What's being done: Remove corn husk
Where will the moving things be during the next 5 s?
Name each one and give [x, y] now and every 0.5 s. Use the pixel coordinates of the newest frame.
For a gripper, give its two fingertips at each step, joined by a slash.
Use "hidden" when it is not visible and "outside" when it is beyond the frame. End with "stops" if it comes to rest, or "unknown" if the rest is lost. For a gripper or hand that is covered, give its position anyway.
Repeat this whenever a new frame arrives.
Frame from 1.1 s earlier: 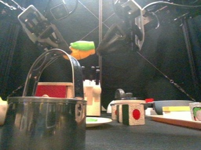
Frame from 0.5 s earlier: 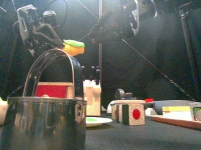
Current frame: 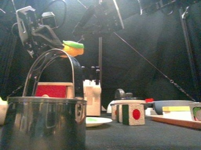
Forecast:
yellow toy corn cob: [71, 51] [71, 53] [71, 53] [70, 53] [69, 55] [69, 57] [71, 58] [74, 58] stops
green corn husk: [73, 44] [74, 47] [74, 47] [73, 46] [72, 48] [71, 53] [71, 57] [71, 60] stops
left gripper: [64, 48]/[58, 54] [64, 49]/[58, 56] [64, 49]/[58, 56] [63, 50]/[57, 56] [62, 51]/[56, 57] [61, 53]/[56, 58] [63, 52]/[57, 58] [65, 52]/[58, 59] [69, 48]/[58, 60] [73, 42]/[57, 63] [76, 46]/[60, 66]
right gripper: [73, 33]/[82, 38] [69, 40]/[80, 44] [71, 43]/[80, 45] [72, 48]/[76, 47] [72, 49]/[76, 49] [73, 52]/[76, 51] [73, 54]/[77, 55] [72, 57]/[78, 59] [72, 58]/[78, 60] stops

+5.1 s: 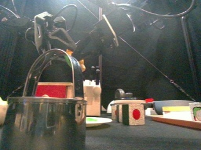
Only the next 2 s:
yellow toy corn cob: [76, 59] [74, 58] [73, 59] [71, 60] [68, 61]
green corn husk: [71, 62] [70, 62] [69, 63] [68, 63] [66, 63]
left gripper: [76, 48]/[61, 67] [75, 49]/[60, 64] [74, 50]/[64, 58] [72, 50]/[64, 57] [70, 50]/[63, 56]
right gripper: [72, 58]/[78, 60] [71, 58]/[77, 60] [70, 57]/[76, 60] [69, 55]/[74, 59] [67, 53]/[73, 58]

